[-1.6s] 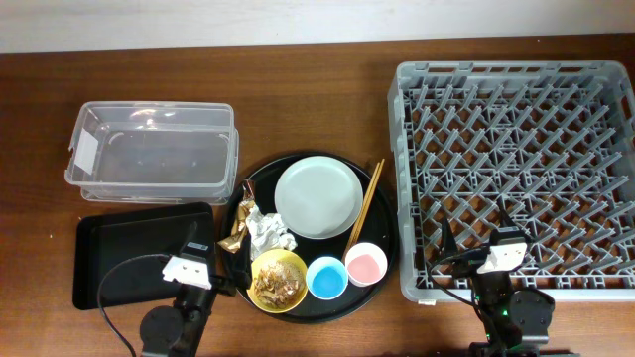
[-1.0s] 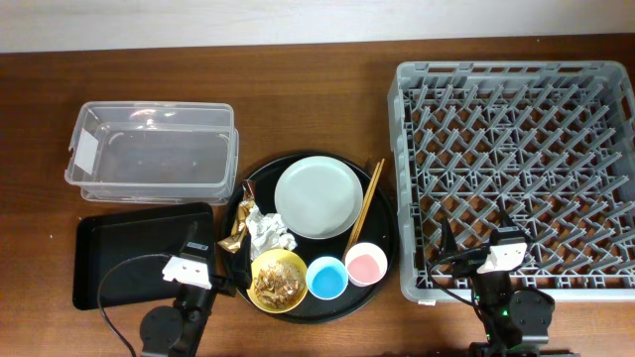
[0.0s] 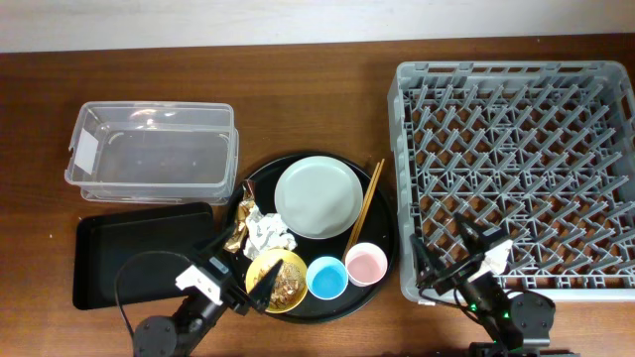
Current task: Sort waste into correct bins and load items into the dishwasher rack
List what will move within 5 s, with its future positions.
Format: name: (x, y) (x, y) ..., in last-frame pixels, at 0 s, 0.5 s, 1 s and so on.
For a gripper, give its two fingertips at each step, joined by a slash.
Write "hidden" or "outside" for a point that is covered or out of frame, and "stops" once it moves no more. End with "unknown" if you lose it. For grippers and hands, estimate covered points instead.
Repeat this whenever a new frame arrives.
pink cup: (365, 264) (366, 264) (366, 264) (370, 257) (389, 250) (406, 268) (420, 267) (453, 261) (568, 256) (547, 235) (548, 233)
robot's left gripper: (237, 226)/(280, 260) (250, 220)/(289, 240) (330, 227)/(372, 252) (354, 245)/(354, 245) (362, 214)/(362, 214) (382, 240)/(382, 240) (413, 247)/(413, 247) (308, 191)/(349, 204) (297, 208)/(340, 219) (297, 207)/(340, 219) (270, 260)/(317, 271)
robot's right gripper: (411, 239)/(449, 217) (421, 252)/(462, 243) (461, 271)/(512, 287) (461, 274)/(512, 291) (413, 288)/(442, 253) (416, 320)/(419, 260) (418, 317)/(420, 259) (441, 249)/(463, 244) (558, 242)/(584, 266) (531, 225)/(559, 258) (455, 271)/(498, 272)

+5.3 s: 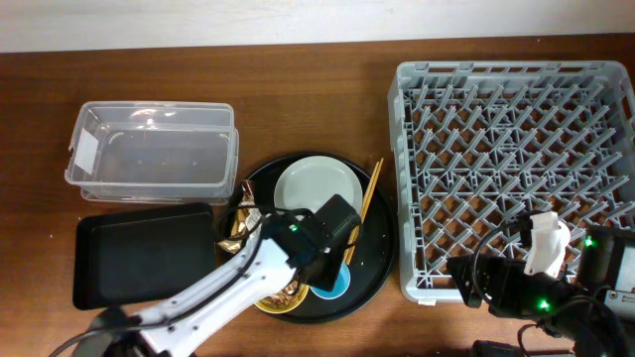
blue cup: (328, 278) (342, 224) (400, 268) (431, 255) (478, 248) (497, 246) stops
robot's left gripper: (305, 268)/(326, 275) (325, 219)/(325, 219) (386, 247)/(386, 247) (400, 203)/(425, 246) (343, 214)/(382, 232) (338, 216)/(379, 233) (187, 225)/(251, 227) (175, 249)/(240, 250) stops
robot's right gripper: (449, 263)/(492, 268) (419, 280)/(448, 258) (424, 305)/(425, 243) (421, 273)/(430, 242) (511, 234)/(544, 251) (481, 200)/(533, 216) (460, 273)/(517, 259) (454, 265)/(513, 229) (415, 277)/(460, 236) (424, 302)/(474, 256) (370, 227)/(408, 222)

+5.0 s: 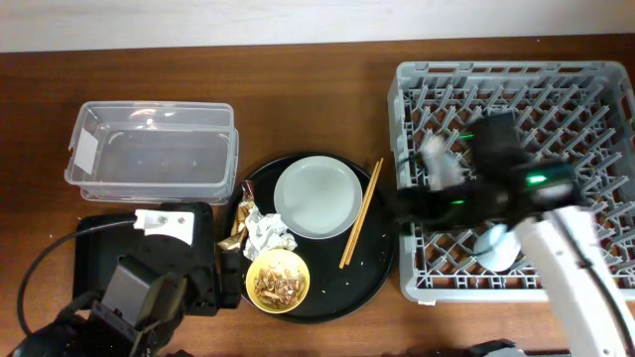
wooden chopstick: (364, 211) (364, 211) (370, 215) (377, 218) (377, 219) (376, 219) (431, 151) (423, 194) stops
wooden chopstick: (360, 215) (360, 215) (360, 217) (359, 220) (363, 222) (367, 224) (365, 227) (365, 227) (388, 188) (412, 187) (423, 196)
pale grey plate: (319, 197) (319, 197) (319, 197) (319, 196) (319, 196) (319, 196) (321, 197) (321, 197) (308, 196) (303, 195) (301, 196)
robot's right gripper: (370, 227)/(408, 222) (353, 238)/(365, 239) (356, 243)/(372, 243) (368, 224)/(380, 226) (355, 233)/(375, 232) (373, 243)/(374, 243) (432, 182)/(433, 182) (349, 236)/(372, 236) (375, 254)/(376, 254) (414, 199)/(431, 197) (339, 203)/(361, 205)

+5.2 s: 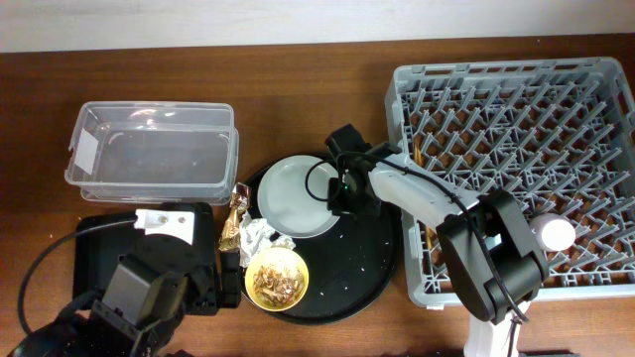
pale grey plate: (301, 196) (449, 148) (491, 108) hidden (452, 129) stops
yellow bowl: (276, 279) (276, 279) (276, 279) (276, 279) (276, 279) (276, 279) (276, 279) (274, 276) (256, 264) (197, 236) (168, 217)
food scraps: (277, 282) (277, 282) (277, 282) (277, 282) (277, 282) (277, 282) (277, 282) (275, 279) (256, 273) (194, 267) (175, 260)
robot's left gripper: (173, 252)/(238, 254) (173, 252)/(238, 254) (173, 252)/(238, 254) (173, 252)/(238, 253) (172, 252)/(238, 253) (172, 253)/(238, 254) (184, 250)/(248, 252) (296, 264)/(318, 261) (303, 257)/(303, 257) (203, 221)/(203, 221) (167, 217)/(167, 217)
robot's right gripper: (336, 210)/(347, 212) (497, 166)/(497, 166) (538, 117)/(539, 117) (471, 111)/(514, 104) (469, 272)/(532, 241) (459, 216)/(511, 217) stops

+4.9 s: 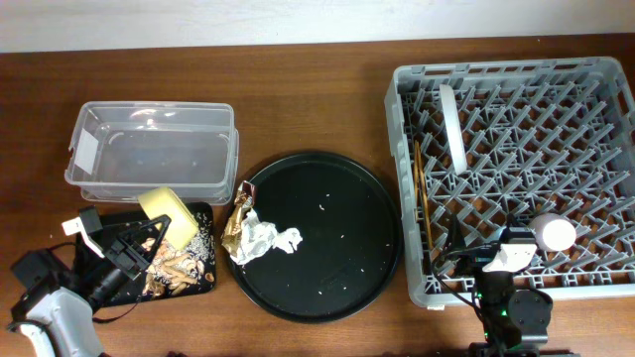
yellow bowl: (169, 217) (174, 219) (220, 210) (365, 142) (401, 142) (411, 159) (415, 166) stops
crumpled white napkin: (264, 238) (264, 238) (264, 238) (264, 238) (264, 238) (264, 238) (263, 239) (262, 240) (260, 223) hidden (186, 161)
gold foil wrapper: (237, 217) (237, 217) (237, 217) (237, 217) hidden hidden hidden hidden hidden (252, 209) (252, 209)
robot's left gripper: (168, 218)/(168, 218) (170, 221)/(170, 221) (223, 217)/(223, 217) (383, 133)/(383, 133) (426, 146)/(426, 146) (403, 139)/(421, 138) (290, 169)/(328, 153) (258, 231)/(289, 233) (218, 155)/(218, 155) (197, 162)/(251, 160) (175, 151)/(225, 150)

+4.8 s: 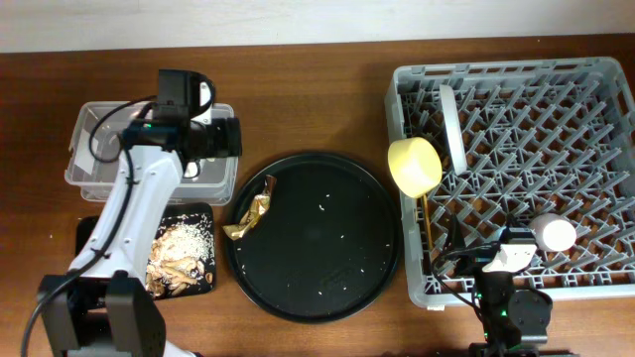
crumpled white napkin: (184, 161) (189, 161) (189, 162) hidden hidden hidden (196, 161) (190, 156) (192, 153) (196, 150) (195, 159)
robot's left gripper: (193, 140)/(238, 138) (180, 148)/(230, 150) (174, 145)/(225, 154) (225, 151)/(266, 171) (182, 132)/(230, 149) (167, 140)/(218, 145) (193, 144)/(198, 144) (174, 139)/(224, 144) (168, 128)/(221, 131) (164, 118)/(187, 117) (172, 134)/(225, 131)

